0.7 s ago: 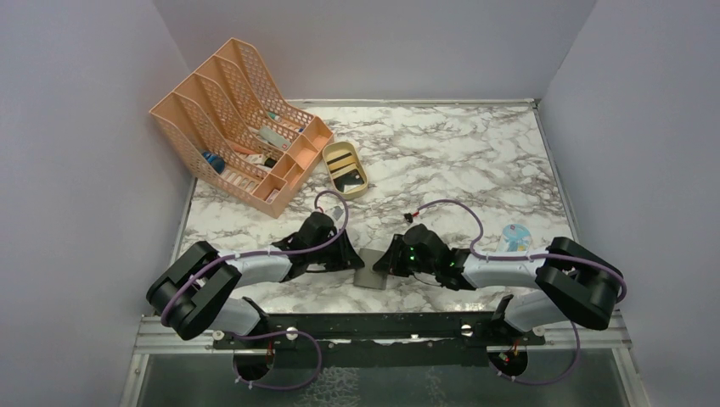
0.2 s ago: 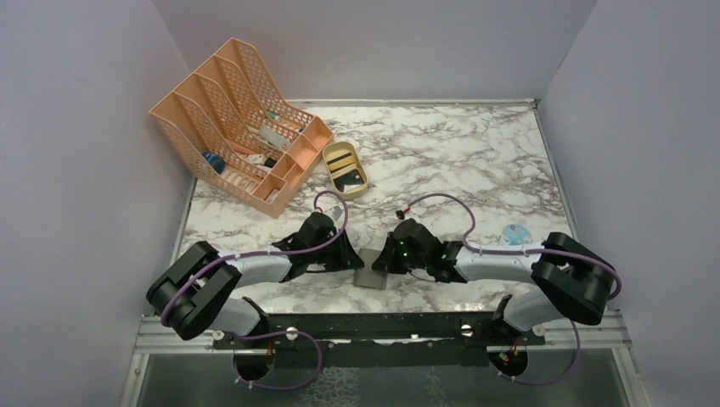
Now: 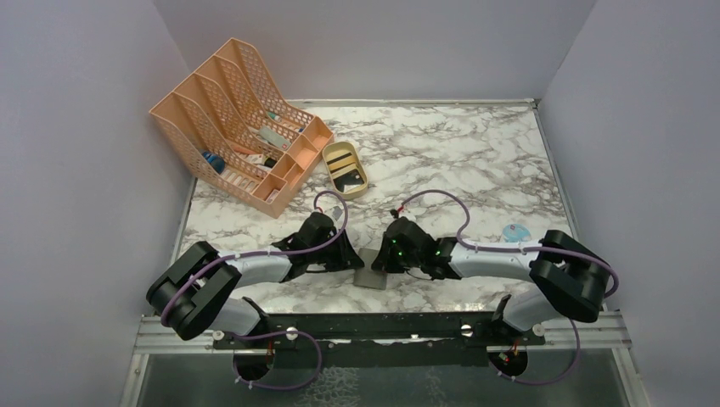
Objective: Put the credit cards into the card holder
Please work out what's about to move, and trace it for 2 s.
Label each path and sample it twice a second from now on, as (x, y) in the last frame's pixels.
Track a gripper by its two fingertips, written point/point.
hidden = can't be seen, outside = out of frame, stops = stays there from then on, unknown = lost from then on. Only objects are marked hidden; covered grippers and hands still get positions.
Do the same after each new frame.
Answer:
robot's left gripper: (361, 265)/(364, 264) (361, 265)/(364, 264) (357, 250)/(368, 249) (345, 207)/(374, 214) (335, 202)/(362, 213)
robot's right gripper: (374, 267)/(375, 267) (374, 266)/(375, 266) (378, 253)/(384, 253) (410, 230)/(437, 229) (431, 226)/(456, 227)

